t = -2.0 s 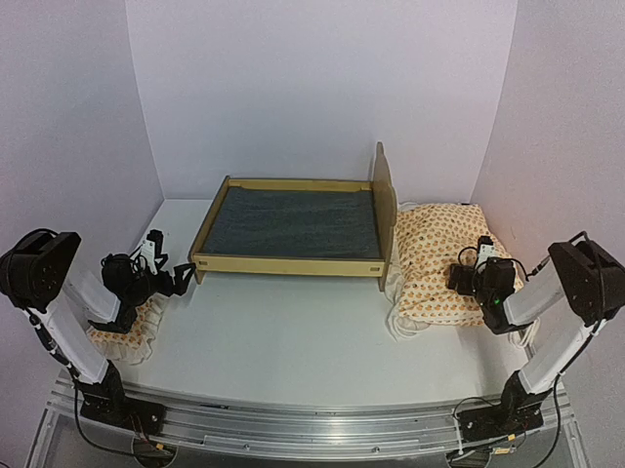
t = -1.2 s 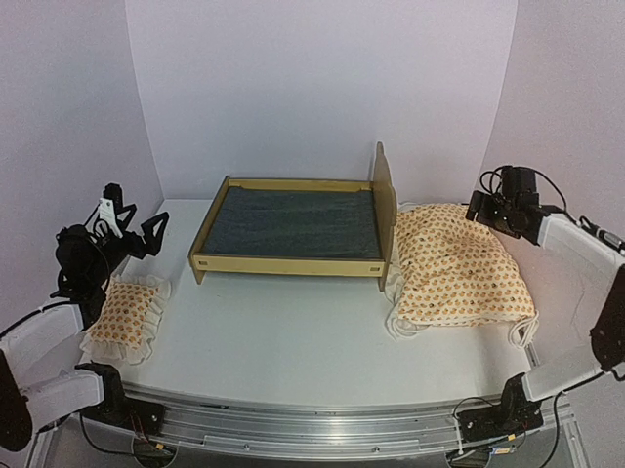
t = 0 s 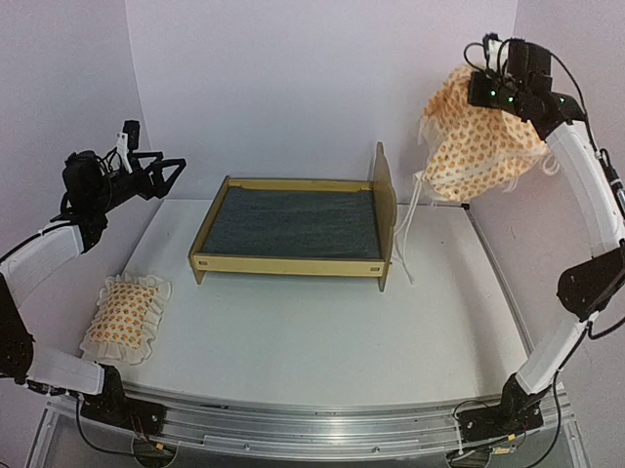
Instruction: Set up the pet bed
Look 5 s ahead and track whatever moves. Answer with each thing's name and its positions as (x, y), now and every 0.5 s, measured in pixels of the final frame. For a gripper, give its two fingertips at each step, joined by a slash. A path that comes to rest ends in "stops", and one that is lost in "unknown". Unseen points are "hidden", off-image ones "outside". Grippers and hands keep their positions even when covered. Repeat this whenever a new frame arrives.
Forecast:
large orange-patterned cushion with ties: (481, 135) (295, 161) (287, 182) (283, 205) (283, 214) (288, 192) (282, 137) (276, 160) (275, 214) (281, 240) (286, 266)
robot's left gripper: (162, 155)/(184, 162) (161, 138)/(182, 147) (183, 177)/(199, 190) (204, 208)/(219, 225) (219, 205)/(229, 230) (226, 201)/(226, 201) (198, 60)/(198, 60) (197, 146)/(198, 147) (190, 210)/(190, 211) (190, 182)/(198, 204) (222, 219)/(237, 234)
robot's right gripper: (469, 85)/(471, 85) (283, 87)/(284, 86) (271, 136)/(272, 135) (295, 165)/(327, 155) (293, 231)/(331, 241) (318, 221)/(319, 221) (366, 72)/(367, 72) (348, 168)/(349, 168) (351, 216)/(351, 216) (343, 169)/(365, 174) (322, 212)/(349, 216)

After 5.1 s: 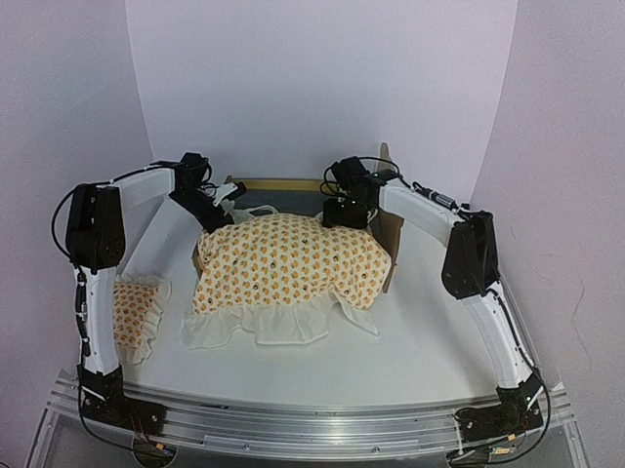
large orange-patterned cushion with ties: (287, 273) (289, 244) (292, 200) (293, 204) (293, 212) (293, 214) (293, 214) (307, 223) (329, 237) stops
wooden pet bed frame: (303, 227) (303, 227) (303, 227) (303, 227) (303, 227) (303, 227) (303, 228) (319, 235) (344, 246) stops
robot's left gripper: (225, 224)/(236, 236) (235, 212)/(235, 212) (231, 119)/(231, 119) (240, 140)/(242, 142) (225, 136)/(247, 153) (200, 162)/(222, 175) (199, 201)/(219, 210) (218, 220)/(227, 237) (235, 263)/(238, 281) (203, 263)/(203, 282) (217, 300)/(214, 326)
robot's right gripper: (325, 225)/(345, 227) (334, 197)/(334, 197) (341, 115)/(342, 115) (345, 140)/(347, 140) (332, 149)/(364, 149) (366, 124)/(407, 132) (386, 193)/(408, 197) (416, 204)/(418, 204) (434, 214)/(448, 212) (441, 167)/(481, 167) (259, 285)/(282, 258)

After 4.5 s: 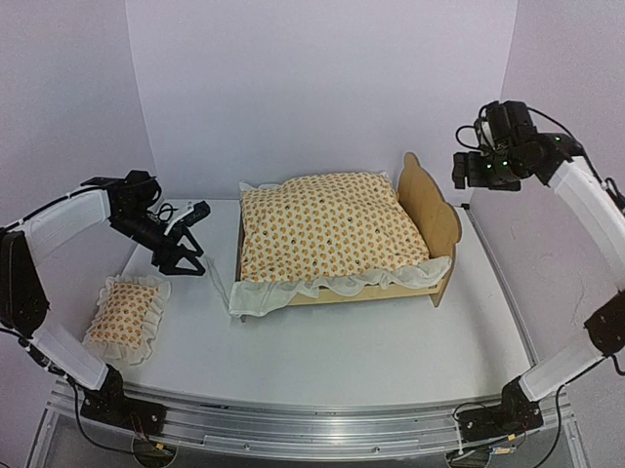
robot's left gripper: (204, 255)/(205, 273) (215, 300)/(212, 327) (235, 309)/(232, 327) (238, 312)/(237, 315) (242, 278)/(242, 278) (250, 262)/(250, 262) (256, 252)/(256, 252) (260, 256)/(260, 256) (259, 253)/(259, 253) (255, 246)/(258, 243) (220, 248)/(222, 261)
robot's right gripper: (450, 177)/(489, 178) (262, 267)/(288, 241) (252, 286)/(265, 269) (256, 296)/(269, 280) (255, 264)/(273, 253) (245, 284)/(256, 282) (238, 283)/(247, 283) (234, 278)/(243, 278) (244, 263)/(252, 263) (245, 259)/(245, 259) (246, 232)/(247, 232)

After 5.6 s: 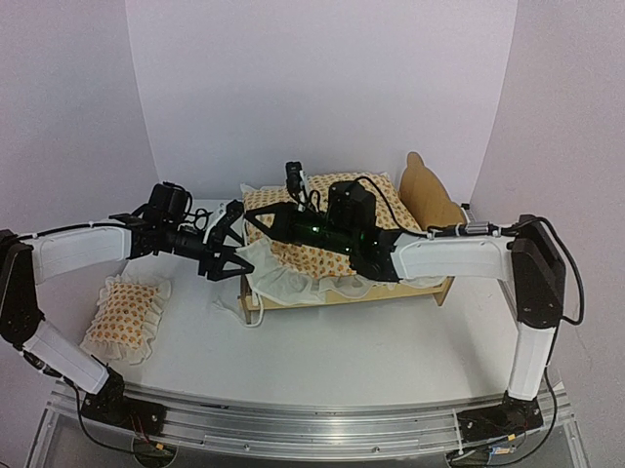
robot's left gripper: (251, 248)/(253, 268) (256, 224)/(258, 240) (255, 242)/(255, 243) (255, 201)/(255, 201) (254, 201)/(254, 201) (257, 214)/(257, 214) (255, 239)/(255, 239) (260, 240)/(260, 240) (261, 246)/(261, 246) (270, 249)/(270, 249) (291, 246)/(291, 246)
robot's right gripper: (249, 215)/(249, 215) (257, 224)/(257, 224) (258, 221)/(259, 222) (240, 259)/(255, 256) (246, 295)/(262, 293) (267, 280)/(283, 279) (274, 275)/(291, 274) (278, 280)/(295, 278) (279, 281)/(295, 279) (280, 281)/(297, 278) (289, 280)/(306, 278)

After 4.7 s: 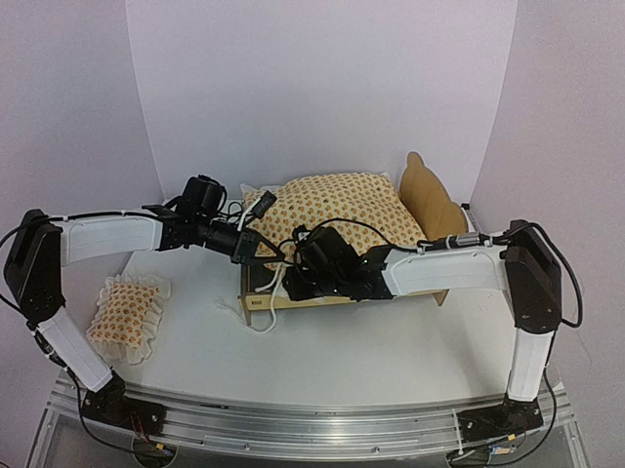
robot's left gripper: (283, 256)/(283, 257) (290, 240)/(291, 240) (271, 257)/(272, 258) (269, 250)/(269, 250) (267, 244)/(274, 258) (271, 240)/(271, 249) (258, 254)/(260, 264) (256, 269)/(256, 273) (255, 270)/(255, 276) (255, 270)/(256, 275) (258, 276)/(258, 277)

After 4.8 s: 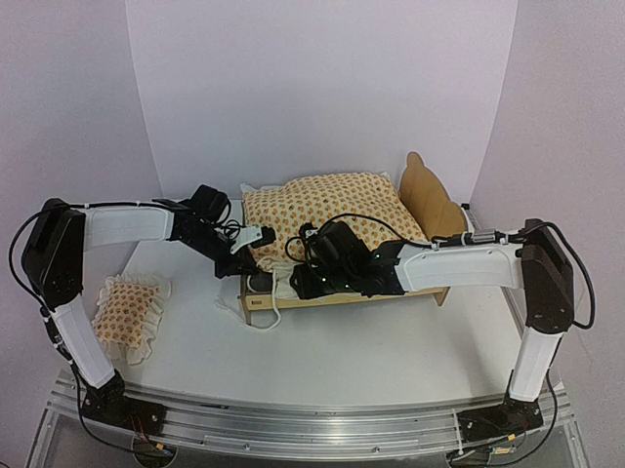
large orange-patterned cushion with ties: (336, 234) (336, 234) (336, 234) (336, 234) (336, 234) (336, 234) (339, 231) (346, 226) (352, 221) stops
wooden pet bed frame: (350, 247) (350, 247) (350, 247) (350, 247) (350, 247) (350, 247) (352, 244) (358, 237) (362, 232) stops
robot's left gripper: (256, 269)/(257, 273) (265, 280)/(265, 280) (272, 279)/(272, 279) (266, 280)/(267, 293) (261, 264)/(257, 283) (269, 293)/(264, 312) (272, 297)/(271, 304) (284, 283)/(284, 285) (287, 279)/(287, 281) stops
robot's right gripper: (291, 282)/(308, 279) (291, 282)/(307, 279) (291, 282)/(307, 279) (288, 280)/(306, 276) (301, 298)/(320, 293) (310, 323)/(328, 320) (307, 332)/(325, 328) (289, 328)/(304, 320) (293, 315)/(304, 309) (270, 296)/(279, 291) (273, 293)/(285, 287)

